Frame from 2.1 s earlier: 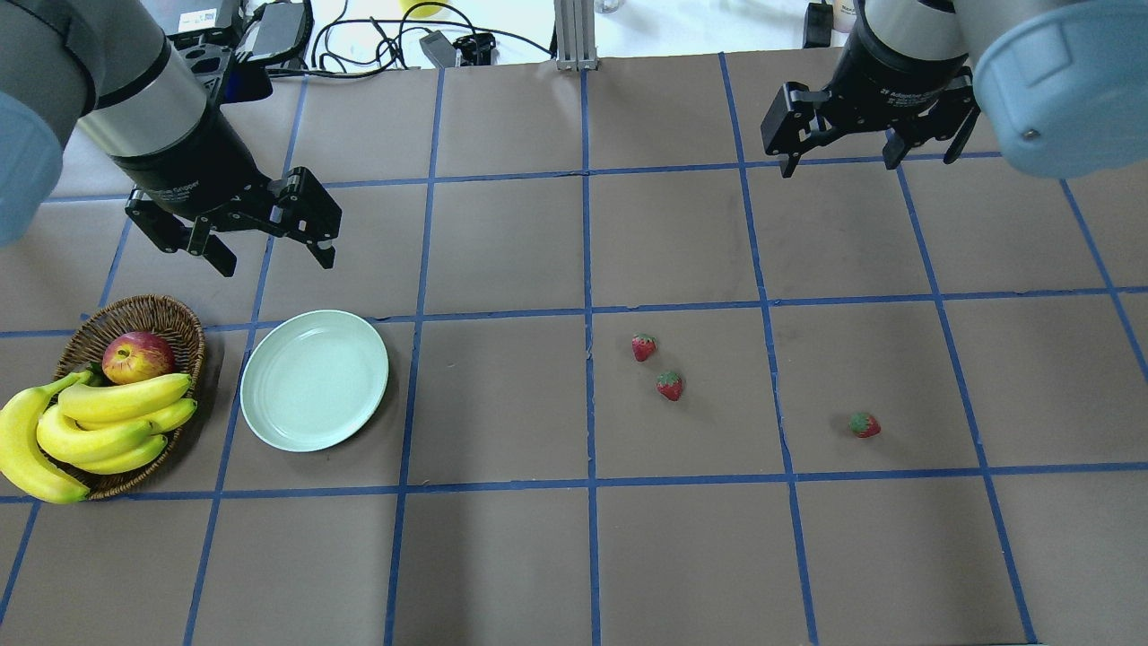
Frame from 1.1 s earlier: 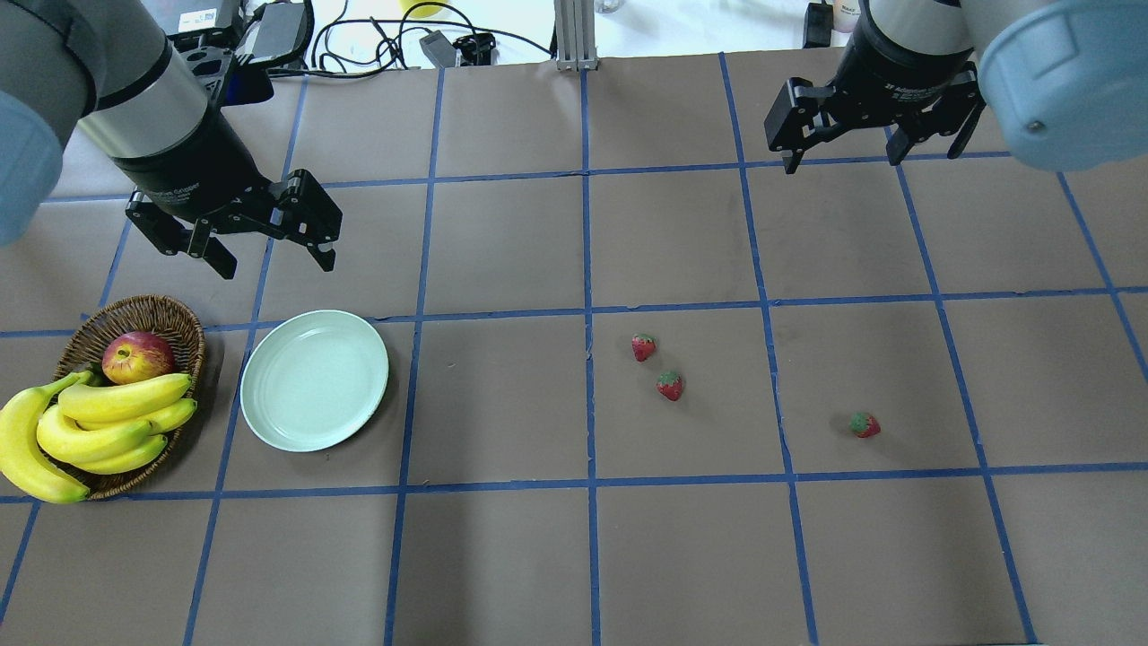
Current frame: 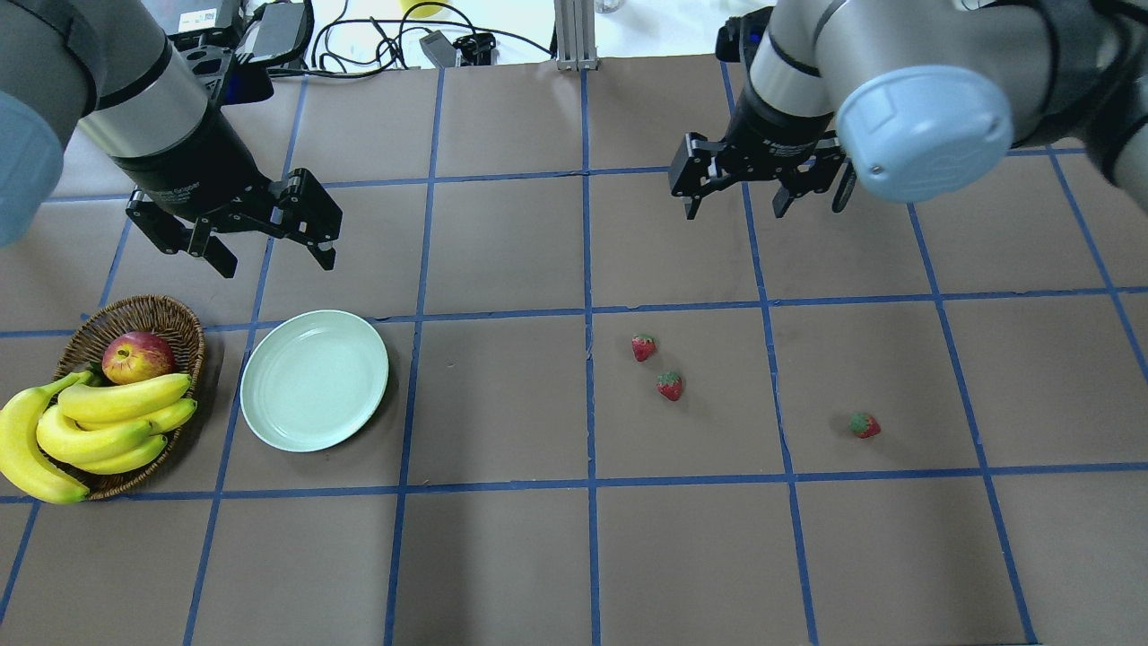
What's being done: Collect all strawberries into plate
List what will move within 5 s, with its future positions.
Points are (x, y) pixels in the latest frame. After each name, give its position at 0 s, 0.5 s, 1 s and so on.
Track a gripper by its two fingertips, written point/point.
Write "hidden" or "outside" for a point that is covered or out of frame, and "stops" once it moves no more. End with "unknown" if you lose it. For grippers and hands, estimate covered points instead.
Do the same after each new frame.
red strawberry: (644, 346) (644, 346) (644, 346) (644, 346) (644, 346) (644, 345) (589, 351) (506, 373) (495, 382) stops
robot's right gripper: (693, 211)/(773, 211) (621, 254)/(690, 257) (621, 309)/(684, 317) (620, 328)/(678, 338) (623, 340)/(664, 348) (633, 346)/(655, 350) (580, 329)/(602, 336) (496, 370)/(519, 378) (484, 374)/(517, 384) (592, 329)/(660, 348) (655, 352)/(722, 358)

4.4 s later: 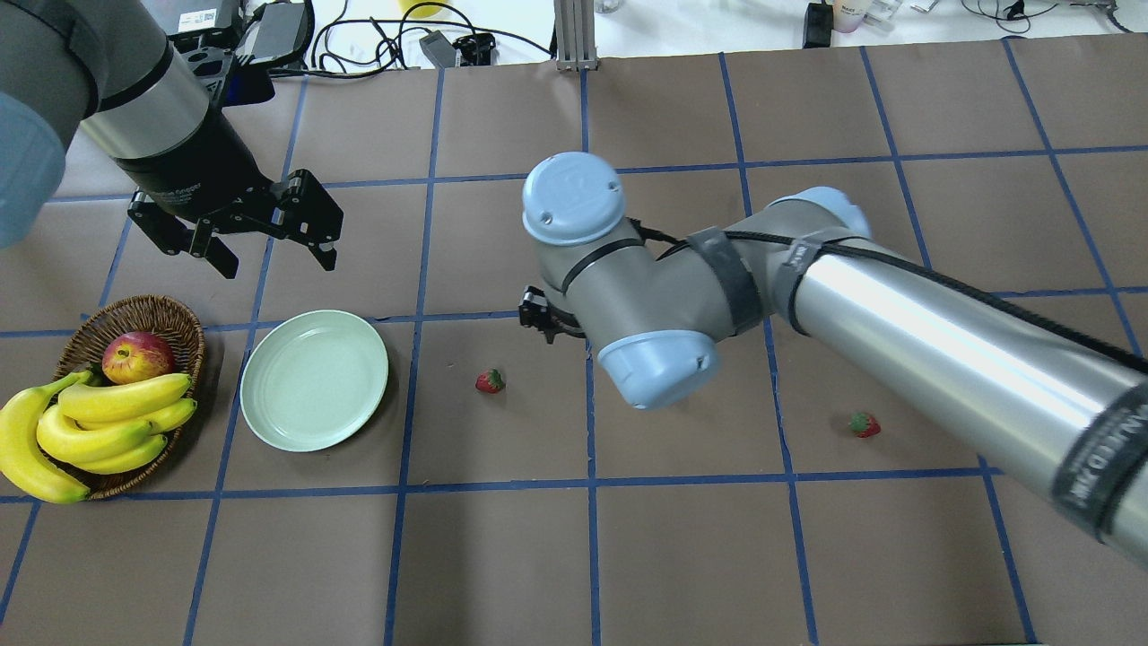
red strawberry: hidden hidden hidden hidden hidden hidden (600, 353) (563, 369) (527, 384) stops
robot's right gripper: (561, 336)/(627, 355) (654, 345)/(722, 354) (648, 379)/(712, 377) (642, 393)/(696, 388) (651, 378)/(678, 376) (649, 361)/(672, 359) (575, 344)/(599, 349) (521, 363)/(543, 372) (510, 360)/(550, 376) (620, 303)/(688, 322) (769, 324)/(842, 324)

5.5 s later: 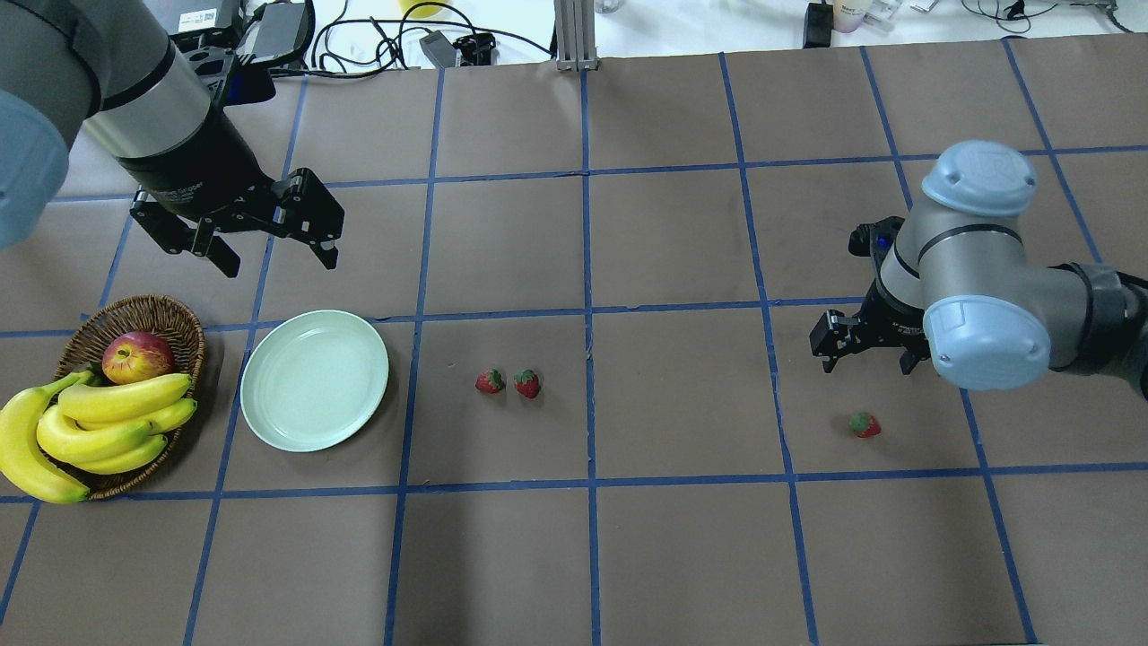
red strawberry: (865, 425) (865, 425) (865, 425) (865, 425) (865, 425) (865, 425) (861, 418) (827, 387) (730, 365) (676, 357) hidden
robot's right gripper: (828, 364)/(900, 367) (833, 368)/(900, 401) (840, 370)/(890, 421) (843, 395)/(879, 453) (850, 397)/(886, 452) (850, 409)/(872, 443) (847, 414)/(860, 434) (817, 382)/(834, 400) (716, 361)/(739, 370) (611, 360)/(635, 360) (553, 370)/(575, 366)

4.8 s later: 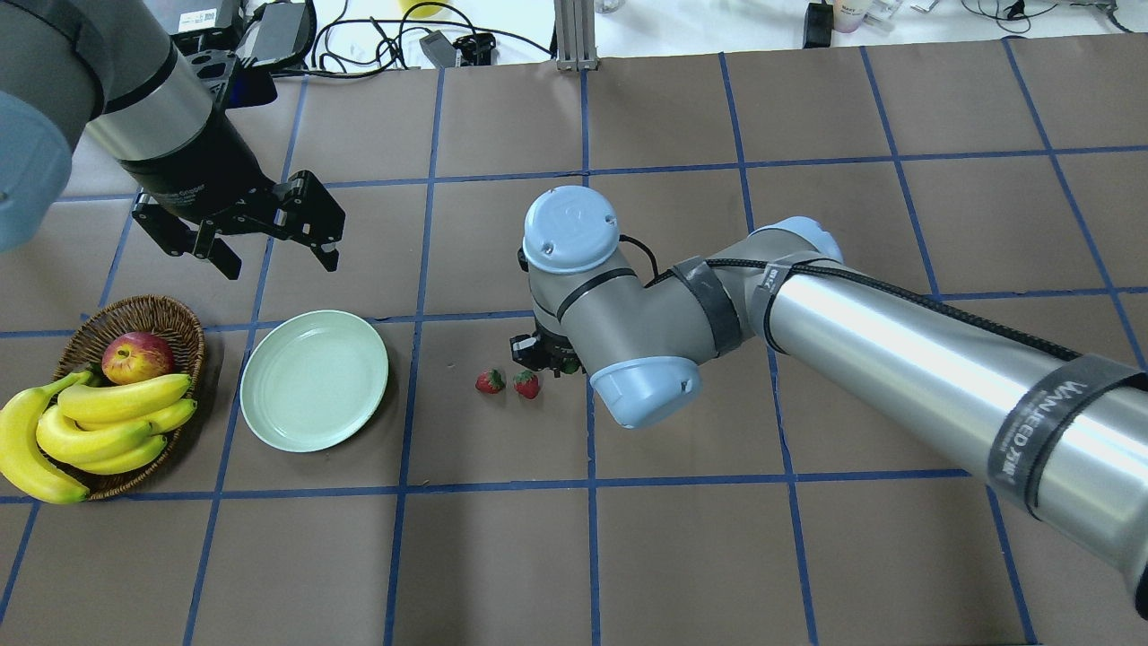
robot's left gripper: (246, 275)/(333, 264) (246, 275)/(333, 264) (246, 274)/(333, 263) (248, 275)/(335, 264) (257, 275)/(343, 262) (318, 291)/(398, 278) (375, 338)/(447, 322) (411, 374)/(477, 352) (428, 394)/(489, 368) (442, 399)/(501, 374) (456, 404)/(506, 381)
robot's right gripper: (562, 368)/(585, 364) (549, 374)/(571, 369) (531, 367)/(590, 356) (597, 315)/(668, 301) (747, 191)/(831, 175) (806, 132)/(901, 116) (828, 145)/(925, 126) (822, 166)/(916, 147) stops

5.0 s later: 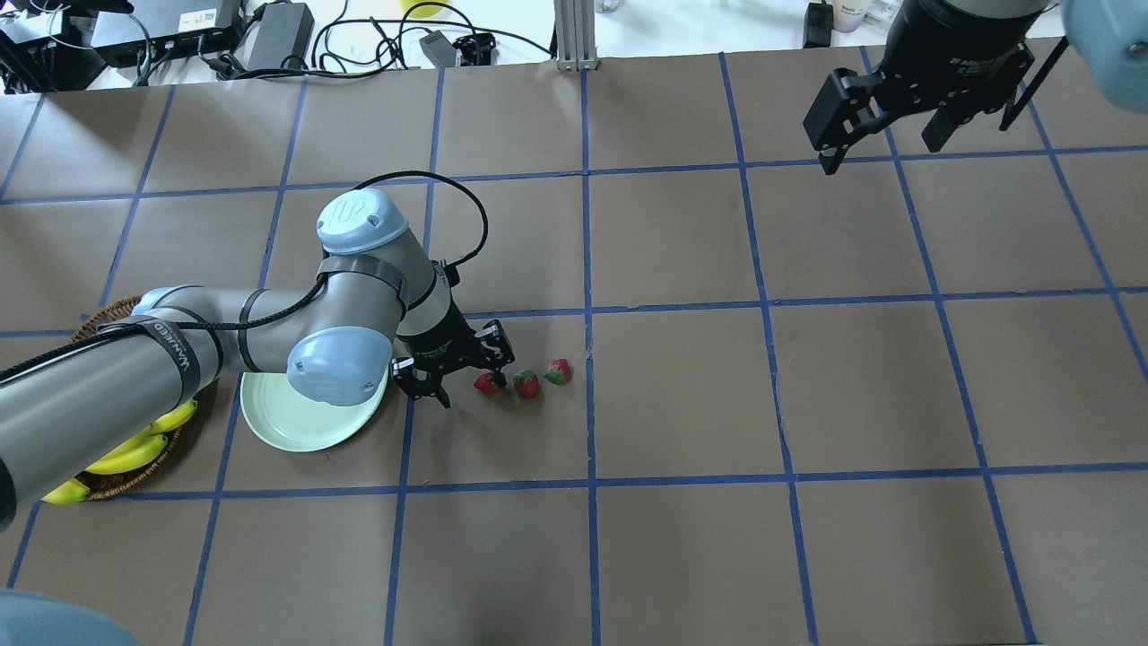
red strawberry: (490, 382) (487, 384) (477, 369) (429, 334) (336, 323) (292, 333) (286, 347) (281, 356) (280, 359) (280, 359) hidden
robot's left gripper: (453, 404)/(506, 381) (469, 403)/(512, 382) (481, 389)/(502, 380) (432, 349)/(455, 341) (323, 336)/(348, 330) (271, 368)/(295, 364) (254, 376)/(304, 367) (292, 342)/(357, 327) (380, 335)/(443, 314) (450, 360)/(510, 334) (484, 391)/(542, 363)

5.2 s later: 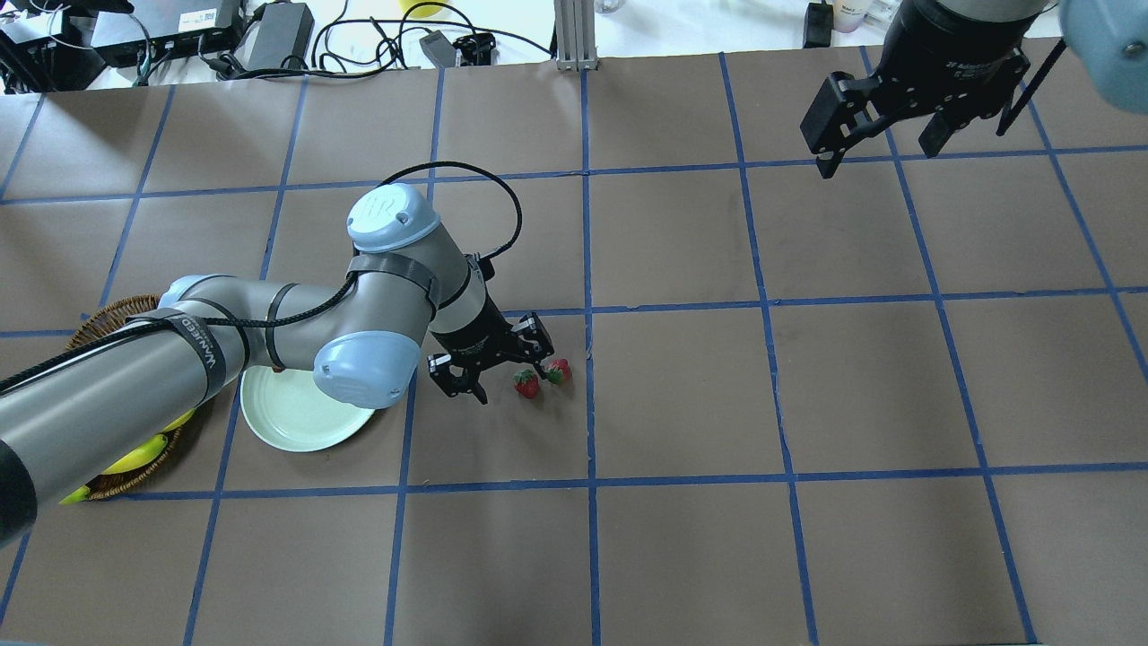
red strawberry: (527, 384) (525, 381) (519, 375) (474, 348) (399, 330) (333, 347) (303, 357) (309, 361) stops
robot's left gripper: (489, 398)/(545, 371) (507, 400)/(539, 384) (518, 396)/(538, 386) (493, 359)/(513, 349) (383, 334)/(405, 327) (310, 358)/(332, 352) (281, 372)/(327, 359) (310, 341)/(373, 318) (418, 319)/(478, 291) (509, 346)/(565, 320) (531, 369)/(586, 348)

